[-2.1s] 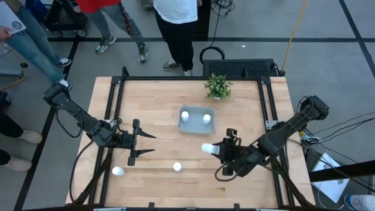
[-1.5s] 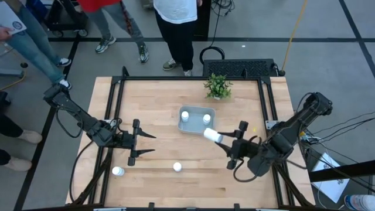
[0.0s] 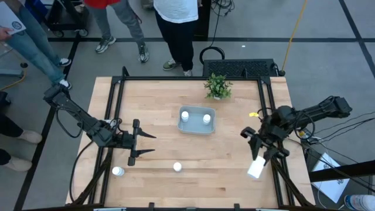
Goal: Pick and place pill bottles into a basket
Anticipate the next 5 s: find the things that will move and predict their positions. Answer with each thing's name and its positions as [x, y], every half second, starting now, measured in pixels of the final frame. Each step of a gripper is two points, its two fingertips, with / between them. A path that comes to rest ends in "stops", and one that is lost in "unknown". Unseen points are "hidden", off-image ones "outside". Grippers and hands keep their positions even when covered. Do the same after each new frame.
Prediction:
white pill bottle: [256, 167] [230, 144] [210, 118] [201, 115] [196, 110] hidden hidden hidden hidden hidden hidden
robot's right gripper: [261, 164]/[253, 159] [235, 144]/[231, 137] [214, 122]/[215, 115] [202, 119]/[203, 112] [197, 111]/[198, 105] [195, 112]/[196, 107] [196, 114]/[197, 109] [194, 114]/[195, 109] [196, 116]/[198, 111] stops

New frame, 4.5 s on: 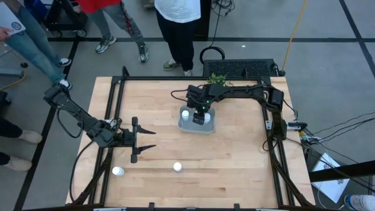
robot's left gripper: [156, 134]/[156, 145] [156, 134]/[156, 145] [156, 134]/[156, 145] [156, 131]/[156, 143] [155, 130]/[156, 142] [158, 125]/[159, 136] [172, 140]/[172, 152] [176, 152]/[176, 163] [178, 159]/[179, 169] [179, 163]/[180, 173] [179, 162]/[180, 172]
robot's right gripper: [196, 118]/[198, 112] [196, 117]/[198, 111] [196, 110]/[197, 103] [205, 116]/[204, 104] [223, 138]/[222, 123] [226, 146]/[227, 130] [226, 143]/[227, 128] [227, 144]/[228, 128] [230, 145]/[231, 129] stops

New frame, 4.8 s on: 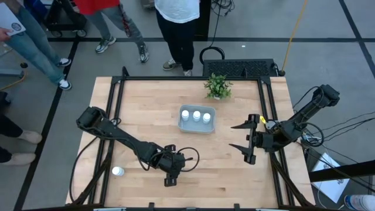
white pill bottle: hidden hidden hidden hidden hidden hidden hidden hidden [153, 143] [151, 140] [149, 136]
robot's left gripper: [179, 164]/[180, 174] [178, 161]/[179, 171] [180, 162]/[180, 172] [180, 164]/[180, 174] [181, 166]/[181, 172] [184, 161]/[183, 168] [178, 144]/[178, 152] [161, 139]/[162, 148] [147, 140]/[144, 150] [131, 155]/[125, 162] [135, 149]/[129, 157]

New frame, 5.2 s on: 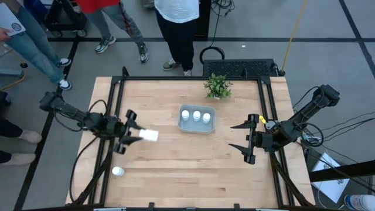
white pill bottle: [149, 135] [159, 116] [173, 107] [188, 116] [194, 119] [198, 122] [198, 124] stops
robot's left gripper: [145, 130]/[143, 138] [149, 105]/[152, 111] [170, 103]/[173, 110] [188, 111]/[189, 117] [197, 114]/[198, 120] [198, 118]/[199, 123] [200, 121]/[200, 127] [200, 122]/[200, 129] [201, 120]/[201, 128] [201, 116]/[201, 125] [182, 116]/[181, 126]

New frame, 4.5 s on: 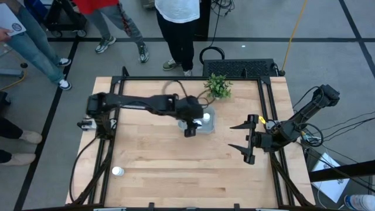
robot's left gripper: [201, 116]/[201, 125] [182, 116]/[181, 126] [149, 124]/[150, 134] [131, 139]/[133, 149] [122, 156]/[126, 165] [116, 159]/[122, 165] [113, 165]/[121, 169] [112, 166]/[120, 170] [109, 167]/[121, 173] stops

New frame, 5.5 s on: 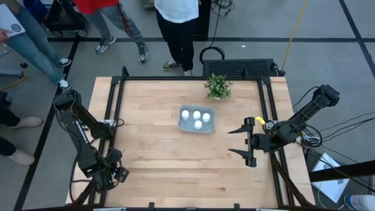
white pill bottle: hidden hidden hidden hidden [134, 155] [140, 145] [146, 134] [146, 123] [152, 108] [170, 101] [182, 99]
robot's left gripper: [114, 168]/[122, 172] [113, 169]/[121, 174] [115, 169]/[120, 173] [119, 165]/[124, 169] [133, 151]/[137, 156] [138, 131]/[141, 137] [141, 133]/[144, 140] [141, 122]/[145, 130] [148, 105]/[150, 114] [164, 95]/[165, 103] [178, 94]/[180, 100]

